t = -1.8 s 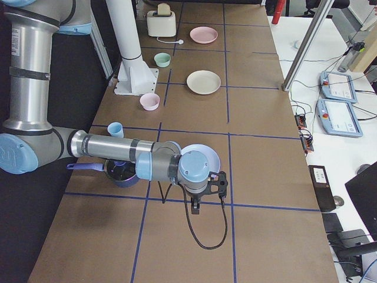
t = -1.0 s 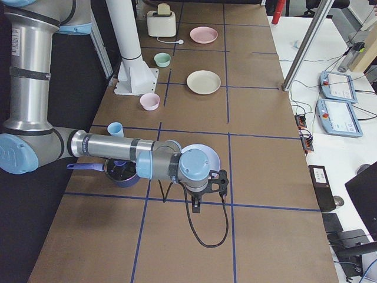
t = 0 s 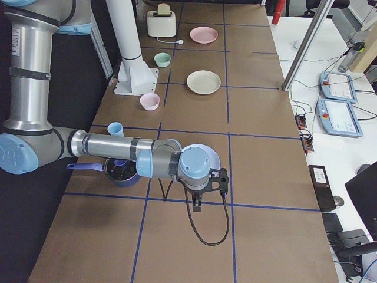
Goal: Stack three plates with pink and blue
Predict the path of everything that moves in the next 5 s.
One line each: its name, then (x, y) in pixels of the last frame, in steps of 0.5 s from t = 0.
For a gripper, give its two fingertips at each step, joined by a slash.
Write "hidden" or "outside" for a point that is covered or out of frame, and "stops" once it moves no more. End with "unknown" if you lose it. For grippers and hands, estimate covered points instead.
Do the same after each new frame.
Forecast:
pink plate: (204, 35) (204, 35) (204, 35) (204, 35) (204, 35) (205, 33) (209, 29) (213, 29) (217, 37) (213, 57) (210, 66)
left gripper: (197, 212)/(197, 208) (198, 210)/(198, 206) (198, 209)/(199, 205) (199, 209)/(199, 205) (199, 208)/(199, 205) (201, 207)/(201, 204) (206, 205)/(206, 201) (209, 202)/(209, 199) (210, 197)/(210, 194) (210, 187)/(210, 183) (209, 184)/(209, 180)
right gripper: outside (209, 14)/(209, 11) (206, 22)/(206, 19) (204, 30)/(204, 27) (203, 30)/(203, 27) (204, 28)/(204, 26) (207, 23)/(207, 21) (209, 22)/(209, 20) (213, 30)/(213, 28) (207, 48)/(207, 47) (203, 57)/(203, 55)

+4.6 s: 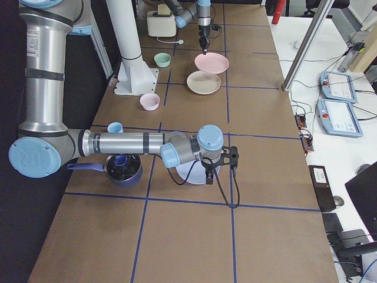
pink plate: (211, 63) (209, 67) (207, 71) (204, 75) (204, 78) stops
blue plate: (198, 164) (198, 164) (198, 164) (198, 164) (198, 164) (198, 164) (198, 164) (198, 164) (198, 164) (199, 164) (208, 143)
left gripper: (210, 184)/(210, 180) (208, 184)/(208, 179) (206, 184)/(206, 179) (205, 183)/(205, 179) (204, 186)/(204, 181) (203, 190)/(203, 185) (198, 192)/(200, 187) (194, 194)/(196, 189) (193, 194)/(194, 189) (194, 191)/(194, 188) (202, 169)/(202, 166)
right gripper: (204, 54)/(204, 52) (202, 58)/(202, 56) (199, 61)/(199, 60) (197, 65)/(197, 63) (202, 61)/(198, 59) (208, 55)/(201, 52) (209, 50)/(203, 47) (210, 45)/(203, 43) (210, 43)/(204, 41) (210, 41)/(204, 38) (211, 30)/(207, 28)

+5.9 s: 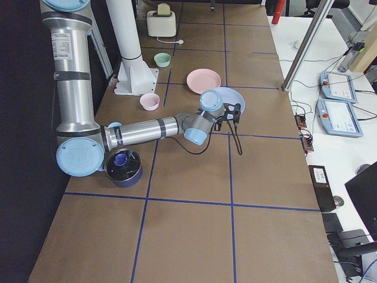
blue plate: (224, 103) (218, 94) (212, 84) (206, 75) (204, 77) (204, 81) stops
left gripper: (217, 129)/(217, 126) (211, 115)/(212, 112) (206, 101)/(206, 98) (200, 87)/(201, 84) (201, 88)/(202, 85) (204, 96)/(205, 92) (212, 121)/(214, 118) (219, 146)/(223, 144) (216, 167)/(219, 165) (209, 185)/(210, 182) (205, 197)/(206, 194)

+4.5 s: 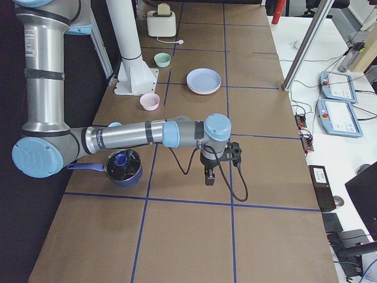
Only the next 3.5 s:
left gripper: (209, 185)/(210, 182) (205, 197)/(206, 194) (200, 209)/(201, 205) (200, 213)/(200, 210) (201, 215)/(202, 212) stops

